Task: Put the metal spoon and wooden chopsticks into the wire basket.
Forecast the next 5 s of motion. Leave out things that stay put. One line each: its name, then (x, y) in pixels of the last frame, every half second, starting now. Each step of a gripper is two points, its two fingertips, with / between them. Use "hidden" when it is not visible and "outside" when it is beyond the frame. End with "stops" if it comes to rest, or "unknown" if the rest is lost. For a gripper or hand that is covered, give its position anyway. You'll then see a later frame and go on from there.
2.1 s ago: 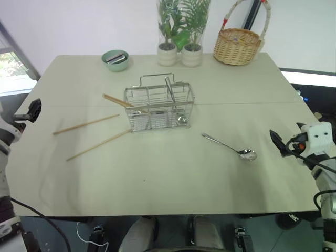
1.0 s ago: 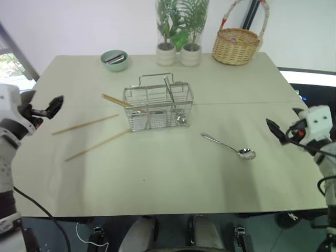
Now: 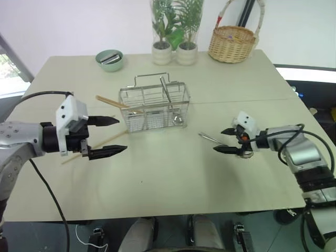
metal spoon: (228, 146) (226, 116) (224, 79) (189, 54) (157, 74) (159, 100) (162, 101) (167, 101) (168, 101) (169, 101) (164, 101)
wooden chopstick: (94, 148) (93, 148) (91, 148) (89, 149) (86, 150) (84, 151) (87, 149) (92, 147) (93, 147) (93, 145) (83, 147)
wooden chopstick: (81, 126) (80, 127) (78, 127) (76, 128) (73, 129) (71, 130) (74, 128) (78, 126) (80, 126) (80, 125) (76, 128)
left gripper: (128, 147)/(120, 122) (128, 138)/(119, 113) (128, 127)/(117, 102) (127, 117)/(114, 93) (124, 112)/(109, 88) (119, 108)/(102, 84) (111, 116)/(97, 94) (104, 137)/(95, 118) (109, 146)/(104, 128) (114, 141)/(111, 132) (103, 141)/(101, 138)
right gripper: (213, 148)/(220, 132) (213, 115)/(218, 104) (214, 73)/(218, 68) (181, 45)/(184, 43) (147, 53)/(154, 51) (159, 48)/(171, 40) (188, 54)/(198, 38) (206, 114)/(210, 94) (214, 135)/(219, 115) (216, 131)/(223, 112) (217, 127)/(225, 109)

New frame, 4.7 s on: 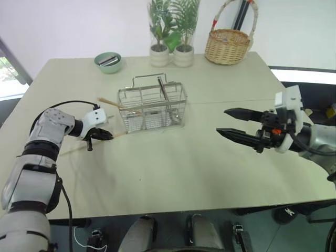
metal spoon: (169, 101) (161, 102) (165, 101) (169, 101) stops
wooden chopstick: (93, 143) (76, 149) (67, 117) (80, 49) (113, 49) (138, 85) (140, 92) stops
wooden chopstick: (80, 125) (73, 130) (76, 128) (80, 126) stops
left gripper: (113, 138)/(112, 135) (96, 143)/(94, 140) (77, 107)/(76, 104) (77, 33)/(75, 32) (110, 28)/(106, 28) (135, 53)/(123, 50) (105, 79)/(89, 68) (93, 113)/(80, 99) (98, 127)/(88, 112) (98, 127)/(90, 116) (98, 126)/(91, 118)
right gripper: (216, 129)/(224, 111) (217, 125)/(226, 107) (218, 123)/(226, 106) (217, 119)/(226, 103) (218, 114)/(228, 99) (220, 111)/(231, 97) (220, 112)/(230, 98) (224, 117)/(234, 103) (227, 119)/(236, 105) (229, 116)/(238, 103) (232, 114)/(242, 102)

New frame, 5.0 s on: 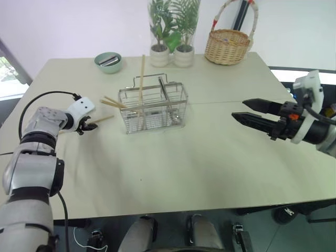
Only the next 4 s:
wooden chopstick: (80, 126) (80, 126) (80, 127) (82, 132) (66, 76) (97, 44) (129, 71) (129, 93) (124, 93)
left gripper: (98, 126)/(91, 118) (98, 124)/(95, 121) (97, 123)/(96, 122) (97, 123)/(95, 121) (68, 62)/(67, 60) (94, 22)/(92, 20) (133, 28)/(123, 28) (126, 33)/(104, 25) (109, 52)/(85, 28)
right gripper: (232, 114)/(242, 102) (232, 113)/(243, 101) (233, 112)/(244, 100) (232, 108)/(244, 97) (228, 109)/(239, 98) (221, 110)/(233, 99) (221, 108)/(233, 98) (224, 109)/(236, 98) (223, 113)/(233, 99)

